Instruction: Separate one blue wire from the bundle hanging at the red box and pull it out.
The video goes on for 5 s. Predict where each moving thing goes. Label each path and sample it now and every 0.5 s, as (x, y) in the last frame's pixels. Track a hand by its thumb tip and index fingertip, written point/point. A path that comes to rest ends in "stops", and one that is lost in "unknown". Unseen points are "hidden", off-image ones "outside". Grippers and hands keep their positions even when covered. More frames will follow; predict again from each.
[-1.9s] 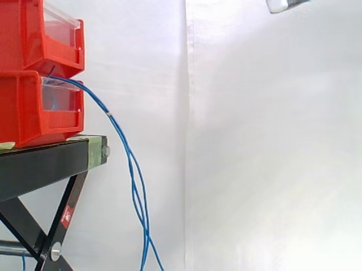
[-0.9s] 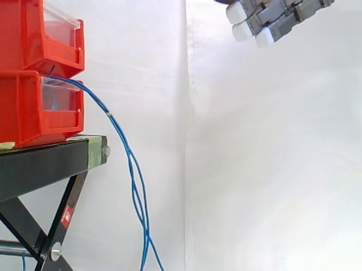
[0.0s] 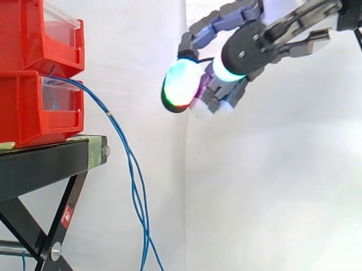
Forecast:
five-fingered robot hand: (222, 73)/(176, 100) (161, 97)/(129, 111) (148, 95)/(123, 106) (123, 125)/(106, 132) (114, 112)/(98, 130) (109, 103)/(96, 132) (110, 102)/(101, 133) (107, 88)/(101, 122) (106, 82)/(102, 119) (104, 86)/(98, 127) (104, 89)/(95, 134)

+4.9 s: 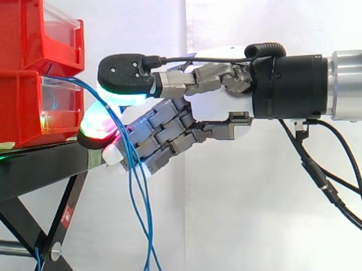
blue wire bundle: (137, 166) (139, 166) (143, 166) (148, 165) (152, 165) (157, 165) (161, 165) (166, 165) (170, 165) (197, 157) (214, 150)
five-fingered robot hand: (103, 89)/(94, 134) (104, 90)/(96, 133) (105, 90)/(98, 132) (106, 87)/(100, 130) (108, 87)/(102, 126) (111, 87)/(103, 123) (114, 87)/(106, 120) (119, 90)/(113, 122) (124, 93)/(120, 124) (132, 79)/(127, 108) (137, 63)/(131, 92)

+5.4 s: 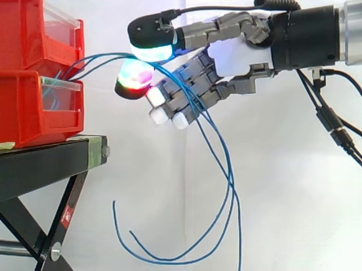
blue wire bundle: (221, 148) (235, 144) (249, 140) (263, 137) (268, 139) (265, 127) (267, 123) (266, 123) (267, 123) (261, 124) (259, 124)
five-fingered robot hand: (139, 53)/(132, 81) (141, 56)/(134, 85) (143, 60)/(135, 88) (145, 64)/(136, 91) (149, 71)/(141, 98) (151, 44)/(144, 74) (154, 40)/(145, 67) (157, 43)/(146, 67) (154, 32)/(147, 68) (153, 28)/(150, 66) (151, 24)/(153, 63)

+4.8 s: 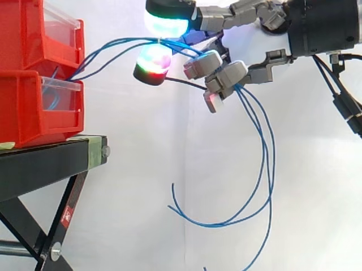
blue wire bundle: (260, 124) (259, 124) (260, 123) (259, 123) (257, 124) (255, 125) (255, 124) (253, 124) stops
five-fingered robot hand: (152, 25)/(152, 64) (150, 24)/(153, 61) (151, 29)/(153, 61) (151, 31)/(153, 62) (152, 32)/(152, 65) (153, 34)/(150, 68) (149, 24)/(152, 67) (149, 27)/(155, 65) (151, 35)/(157, 65) (155, 46)/(155, 67) (160, 58)/(153, 69)

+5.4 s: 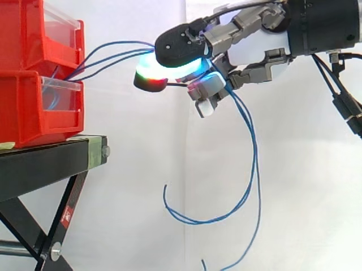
blue wire bundle: (251, 125) (252, 125) (255, 124) (257, 124) (256, 124) (251, 124) (252, 123) (258, 123) (264, 122) (265, 122) (255, 123)
five-fingered robot hand: (163, 67)/(152, 71) (154, 37)/(152, 71) (149, 27)/(153, 70) (150, 33)/(154, 67) (151, 38)/(153, 67) (157, 54)/(152, 69) (158, 54)/(153, 69) (152, 39)/(154, 68) (148, 28)/(155, 67) (149, 36)/(155, 68) (153, 45)/(152, 69)

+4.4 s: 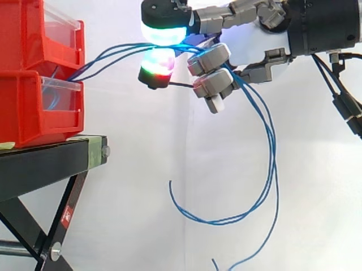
blue wire bundle: (268, 122) (256, 123) (252, 123) (253, 122) (257, 122) (259, 122) (259, 122) (250, 122) (243, 123) (239, 124) (251, 123)
five-fingered robot hand: (149, 34)/(156, 67) (152, 43)/(153, 69) (157, 49)/(150, 69) (153, 36)/(150, 69) (148, 30)/(152, 68) (147, 32)/(154, 65) (147, 34)/(153, 64) (149, 36)/(151, 66) (150, 40)/(149, 67) (151, 43)/(149, 67) (150, 41)/(149, 67)

